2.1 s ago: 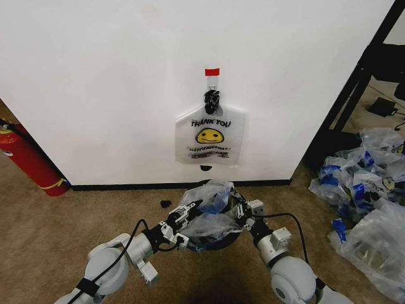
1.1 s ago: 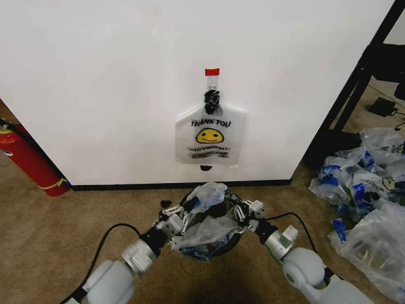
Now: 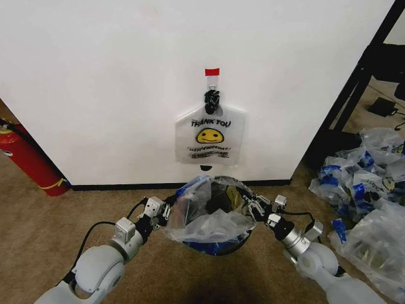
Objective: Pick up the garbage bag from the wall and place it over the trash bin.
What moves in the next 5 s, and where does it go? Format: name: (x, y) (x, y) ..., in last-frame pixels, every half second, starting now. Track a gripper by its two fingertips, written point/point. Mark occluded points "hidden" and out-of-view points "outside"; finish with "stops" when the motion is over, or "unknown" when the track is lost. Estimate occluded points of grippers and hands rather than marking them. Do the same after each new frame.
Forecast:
red trash bin with black rim: (214, 218) (213, 213) (226, 196) (227, 193) (224, 194) (224, 196) (224, 195) (223, 193) (217, 193) (215, 194) (217, 190)
translucent smiley garbage bag with blue tape: (211, 216) (209, 212) (223, 195) (222, 191) (220, 192) (219, 193) (220, 193) (219, 193) (214, 193) stops
robot's left gripper: (175, 195)/(175, 195) (171, 179)/(179, 181) (165, 197)/(185, 195) (182, 208)/(206, 211) (187, 203)/(204, 205) (192, 203)/(196, 203) (194, 204)/(194, 204) (196, 225)/(196, 225) (182, 218)/(182, 218) (178, 217)/(180, 218) (171, 231)/(185, 240)
robot's right gripper: (240, 187)/(240, 187) (240, 191)/(240, 191) (258, 187)/(258, 187) (252, 186)/(252, 185) (249, 186)/(249, 186) (249, 187)/(249, 187) (249, 189)/(249, 189) (255, 179)/(254, 179) (243, 184)/(243, 184) (241, 186)/(241, 186) (250, 179)/(250, 179)

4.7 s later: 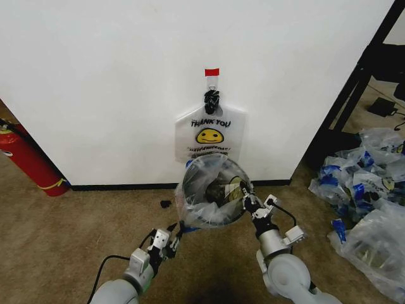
red trash bin with black rim: (217, 189) (217, 191) (218, 192) (220, 191) (223, 190) (204, 201) (182, 213) (174, 219) (172, 225) stops
translucent smiley garbage bag with blue tape: (214, 192) (215, 193) (216, 193) (219, 192) (222, 191) (203, 201) (182, 212) (174, 218) (172, 224) stops
robot's left gripper: (175, 226)/(183, 230) (168, 222)/(186, 233) (160, 213)/(180, 222) (177, 212)/(196, 227) (165, 196)/(189, 209) (173, 195)/(189, 197) (178, 208)/(178, 208) (167, 210)/(167, 210) (170, 201)/(170, 201) (164, 204)/(164, 204) (175, 200)/(175, 200)
robot's right gripper: (244, 182)/(244, 182) (248, 182)/(248, 181) (241, 187)/(241, 187) (240, 187)/(240, 187) (253, 182)/(253, 182) (226, 194)/(226, 194) (206, 195)/(205, 195) (201, 200)/(201, 200) (199, 206)/(199, 206) (207, 201)/(206, 201) (200, 207)/(200, 208)

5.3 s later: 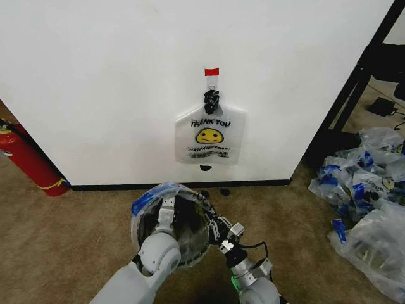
red trash bin with black rim: (173, 225) (171, 226) (169, 227) (171, 227) (168, 226) (168, 223) (168, 224) (187, 213) (199, 203) (207, 193) (213, 185)
translucent smiley garbage bag with blue tape: (173, 224) (170, 225) (168, 225) (170, 226) (168, 225) (168, 223) (167, 223) (187, 214) (199, 205) (207, 196) (214, 188)
robot's left gripper: (169, 201)/(169, 201) (177, 199)/(177, 199) (176, 208)/(176, 208) (173, 208)/(173, 208) (178, 200)/(178, 200) (184, 211)/(184, 211) (176, 209)/(176, 209) (185, 209)/(185, 209) (178, 202)/(184, 204) (176, 216)/(198, 222) (180, 217)/(188, 220)
robot's right gripper: (205, 204)/(205, 204) (199, 210)/(199, 210) (200, 206)/(200, 206) (206, 204)/(205, 204) (199, 208)/(199, 208) (197, 206)/(197, 206) (200, 204)/(199, 204) (213, 197)/(213, 197) (236, 183)/(236, 183) (243, 183)/(243, 183) (243, 180)/(243, 180)

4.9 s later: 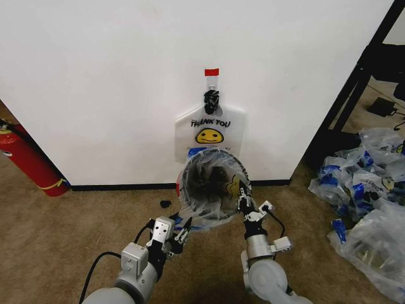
red trash bin with black rim: (214, 186) (212, 182) (208, 185) (206, 189) (213, 187) (223, 184) (218, 185) (211, 190) (203, 198) (196, 204) (201, 210)
translucent smiley garbage bag with blue tape: (214, 189) (212, 187) (208, 187) (206, 189) (211, 191) (220, 187) (215, 189) (208, 194) (201, 201) (194, 206) (201, 209)
robot's left gripper: (179, 215)/(190, 219) (183, 219)/(184, 219) (173, 206)/(173, 206) (172, 204)/(175, 205) (169, 211)/(185, 219) (169, 209)/(193, 223) (172, 222)/(185, 226) (169, 218)/(169, 218) (165, 220)/(165, 220) (163, 214)/(163, 214) (135, 202)/(135, 202)
robot's right gripper: (243, 182)/(243, 181) (243, 179)/(243, 179) (235, 183)/(234, 183) (234, 187)/(234, 186) (238, 186)/(237, 186) (250, 183)/(249, 183) (244, 184)/(244, 184) (238, 187)/(238, 187) (230, 193)/(229, 193) (227, 196)/(227, 196) (230, 192)/(230, 192)

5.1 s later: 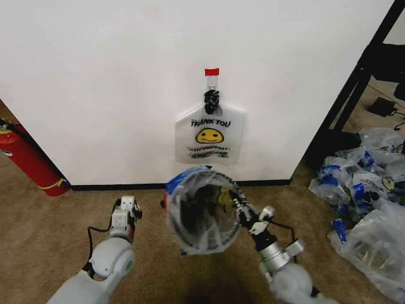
red trash bin with black rim: (204, 211) (216, 223) (216, 221) (217, 220) (218, 219) (211, 228) (209, 238) (209, 239) (209, 233) (209, 225) (210, 222)
translucent smiley garbage bag with blue tape: (204, 210) (220, 223) (221, 221) (221, 220) (222, 218) (214, 229) (212, 239) (212, 241) (211, 234) (210, 226) (210, 221)
robot's left gripper: (134, 194)/(135, 194) (169, 166)/(181, 170) (179, 179)/(199, 192) (167, 178)/(188, 187) (170, 181)/(190, 190) (178, 172)/(198, 184) (177, 176)/(196, 189) (178, 183)/(196, 198) (164, 175)/(184, 186) (133, 180)/(156, 183) (129, 194)/(152, 195)
robot's right gripper: (236, 190)/(236, 190) (244, 196)/(244, 196) (244, 195)/(244, 195) (241, 198)/(241, 198) (245, 198)/(244, 198) (238, 201)/(238, 202) (235, 209)/(234, 209) (235, 207)/(235, 207) (234, 207)/(234, 207) (234, 204)/(234, 204) (238, 214)/(237, 214)

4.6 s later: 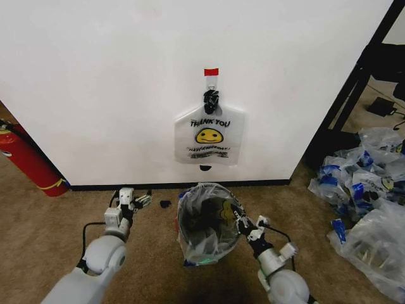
robot's left gripper: (124, 187)/(148, 188) (129, 194)/(153, 195) (131, 194)/(155, 196) (132, 195)/(156, 197) (132, 197)/(156, 199) (133, 198)/(157, 199) (133, 198)/(157, 200) (147, 198)/(171, 202) (172, 210)/(197, 218) (170, 216)/(193, 224) (170, 217)/(193, 224)
robot's right gripper: (234, 206)/(234, 206) (239, 216)/(239, 216) (243, 210)/(233, 206) (251, 219)/(234, 211) (256, 221)/(238, 213) (248, 212)/(233, 206) (248, 212)/(236, 211) (250, 210)/(239, 207) (247, 211)/(235, 208) (246, 208)/(234, 206) (249, 206)/(239, 205)

